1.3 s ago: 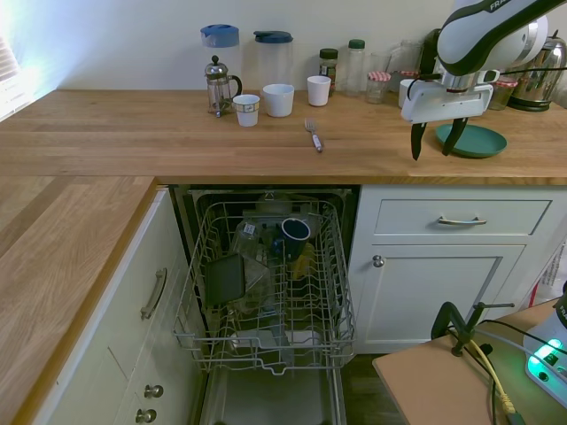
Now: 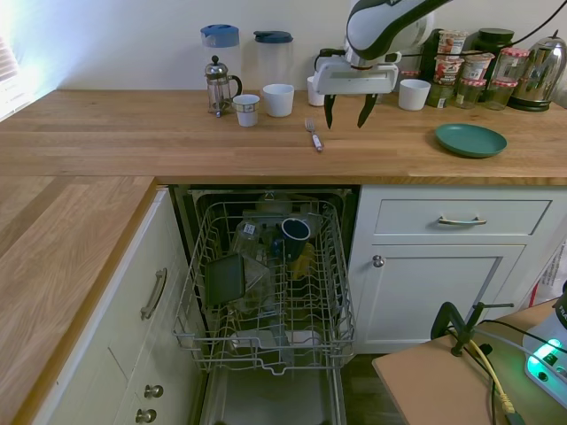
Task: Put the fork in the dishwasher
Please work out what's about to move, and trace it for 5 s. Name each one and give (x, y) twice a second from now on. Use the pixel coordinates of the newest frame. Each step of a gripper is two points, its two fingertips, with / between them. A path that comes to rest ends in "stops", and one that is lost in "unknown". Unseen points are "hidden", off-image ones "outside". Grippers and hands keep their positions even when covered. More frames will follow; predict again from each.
white-handled fork: (314, 135) (314, 135) (314, 135) (314, 135) (314, 135) (314, 135) (314, 135) (320, 129) (322, 128) (323, 129) (315, 150)
robot gripper: (330, 128)/(359, 127) (316, 131)/(345, 131) (302, 135)/(331, 134) (303, 136)/(328, 135) (303, 137)/(325, 137) (304, 138)/(322, 138) (310, 137)/(317, 137) (317, 132)/(323, 132) (320, 131)/(325, 131) (320, 132)/(326, 133) (313, 154)/(318, 155)

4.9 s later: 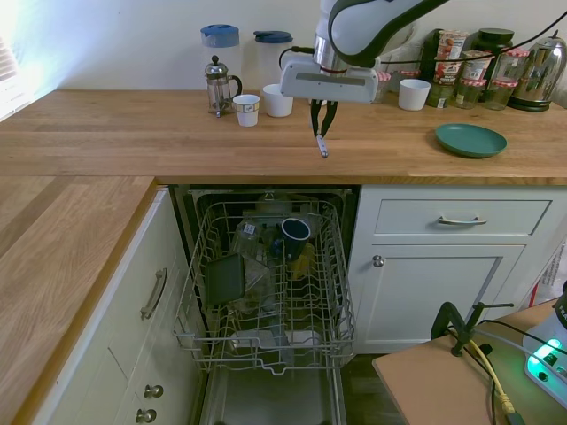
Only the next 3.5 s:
white-handled fork: (319, 134) (306, 194) (304, 226) (303, 255) (302, 284) (298, 296) (296, 306) (295, 307)
robot gripper: (316, 138)/(322, 139) (302, 199)/(309, 199) (300, 230)/(307, 230) (299, 258)/(307, 258) (299, 287)/(306, 287) (291, 292)/(306, 292) (284, 286)/(314, 286) (286, 278)/(315, 278)

